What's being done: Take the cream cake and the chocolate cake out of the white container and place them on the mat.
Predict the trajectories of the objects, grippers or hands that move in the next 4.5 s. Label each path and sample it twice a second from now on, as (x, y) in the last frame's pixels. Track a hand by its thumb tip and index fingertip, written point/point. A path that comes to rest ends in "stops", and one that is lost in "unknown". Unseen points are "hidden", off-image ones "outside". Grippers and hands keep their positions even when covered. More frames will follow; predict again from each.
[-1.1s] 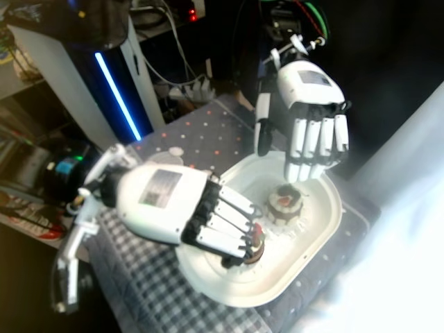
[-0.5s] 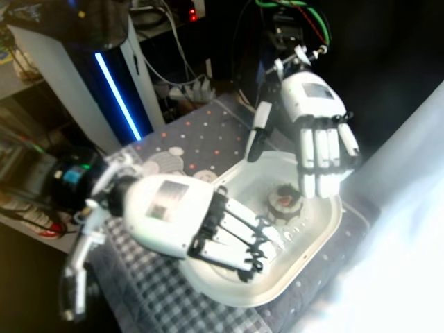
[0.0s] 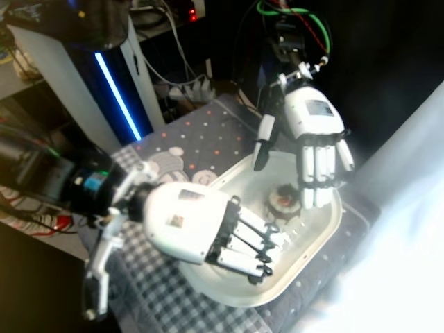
cream cake with strawberry: (285, 204) (284, 203) (283, 200) (282, 196) (281, 192) (268, 163) (250, 136) (225, 135) (211, 141) (207, 139)
brown chocolate cake: hidden hidden hidden hidden hidden hidden (186, 183) (169, 178) stops
left robot hand: (232, 216)/(286, 243) (236, 226)/(284, 245) (235, 227)/(277, 239) (233, 226)/(269, 232) (230, 226)/(262, 225) (204, 201)/(232, 196) (175, 175)/(200, 168) (158, 171)/(180, 167) (157, 172)/(177, 172) (157, 165)/(186, 176)
right robot hand: (257, 169)/(307, 207) (257, 176)/(304, 216) (260, 179)/(302, 212) (265, 182)/(300, 206) (270, 184)/(299, 199) (258, 157)/(282, 169) (240, 128)/(260, 140) (217, 128)/(233, 139) (204, 135)/(218, 147) (197, 130)/(215, 160)

